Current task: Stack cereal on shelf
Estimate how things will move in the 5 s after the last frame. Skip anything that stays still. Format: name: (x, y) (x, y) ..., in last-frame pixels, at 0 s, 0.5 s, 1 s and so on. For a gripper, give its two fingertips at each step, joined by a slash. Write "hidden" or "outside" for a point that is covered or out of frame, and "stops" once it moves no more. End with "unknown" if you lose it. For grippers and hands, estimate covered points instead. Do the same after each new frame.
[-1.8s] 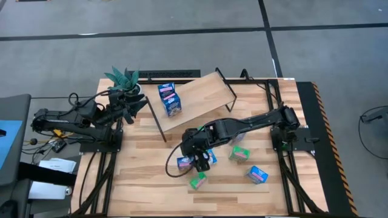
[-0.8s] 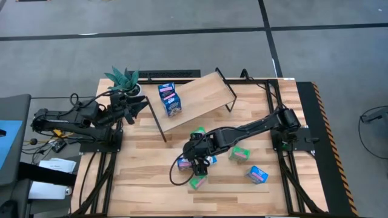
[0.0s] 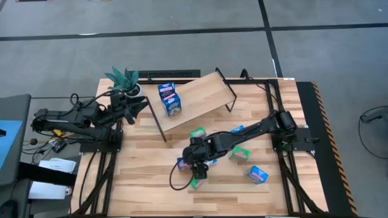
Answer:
dark blue cereal box: (185, 163) (185, 163) (185, 163) (185, 163) (183, 155) (180, 137) (178, 125) (177, 121) (177, 118) (177, 115) (177, 114)
robot's right gripper: (190, 169)/(189, 156) (191, 167)/(190, 154) (190, 166)/(189, 153) (190, 164)/(189, 154) (190, 162)/(189, 156) (182, 147)/(181, 141) (185, 115)/(184, 109) (185, 114)/(184, 108) (184, 116)/(183, 110) (184, 113)/(183, 107) (185, 115)/(182, 106)

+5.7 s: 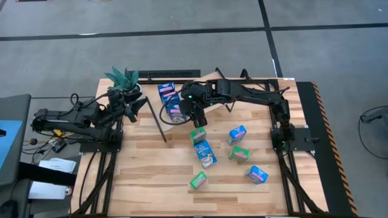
robot's left gripper: (142, 93)/(147, 98) (142, 92)/(146, 97) (141, 91)/(146, 96) (138, 89)/(144, 93) (136, 87)/(141, 90) stops
robot's right gripper: (186, 115)/(183, 104) (194, 113)/(191, 102) (197, 114)/(197, 114) (193, 115)/(193, 115) (188, 114)/(188, 114) (188, 110)/(188, 110) (186, 109)/(186, 109) (187, 104)/(187, 104) (187, 108)/(187, 108) stops

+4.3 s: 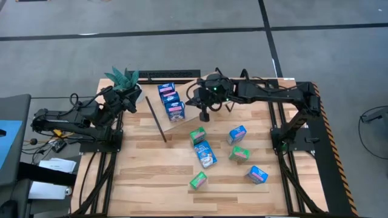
green cereal box: (198, 136) (198, 136) (198, 136) (198, 136) (198, 137) (198, 138) (198, 138) (198, 132) (200, 118) (202, 104) (200, 90)
robot's right gripper: (186, 104)/(186, 104) (187, 108)/(187, 107) (186, 106)/(185, 105) (209, 117)/(209, 113) (206, 136)/(203, 123) (202, 137)/(199, 125) (202, 139)/(198, 127) (201, 138)/(199, 128) (203, 136)/(201, 129) (211, 117)/(209, 110) (207, 86)/(207, 78)

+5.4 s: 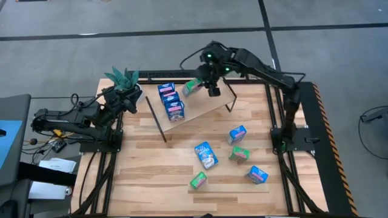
robot's right gripper: (198, 86)/(197, 79) (196, 87)/(194, 80) (197, 87)/(194, 79) (196, 87)/(193, 77) (200, 79)/(199, 67) (214, 76)/(214, 75) (204, 84)/(204, 84) (195, 82)/(195, 81) (211, 86)/(211, 86) (241, 120)/(241, 114) (248, 152)/(251, 142)

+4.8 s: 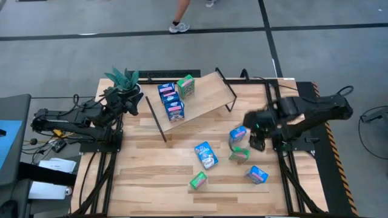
green cereal box: (239, 154) (239, 154) (239, 154) (239, 154) (238, 154) (236, 151) (222, 119) (202, 88) (199, 94) (196, 99) (194, 99)
robot's right gripper: (249, 143)/(251, 133) (248, 159)/(250, 149) (244, 161)/(248, 147) (243, 161)/(246, 148) (244, 159)/(245, 150) (241, 155)/(241, 150) (231, 122)/(230, 117) (214, 92)/(214, 86) (208, 94)/(206, 89) (205, 98)/(203, 93) (203, 99)/(200, 95)

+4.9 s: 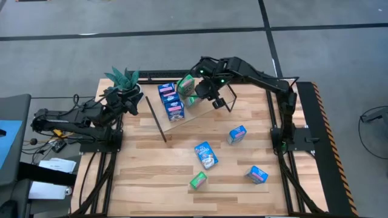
robot's right gripper: (203, 99)/(200, 94) (202, 100)/(199, 95) (202, 99)/(198, 90) (201, 98)/(198, 89) (200, 91)/(197, 81) (208, 85)/(207, 76) (207, 88)/(206, 83) (202, 91)/(201, 87) (199, 91)/(198, 87) (215, 97)/(214, 92) (234, 136)/(231, 126)

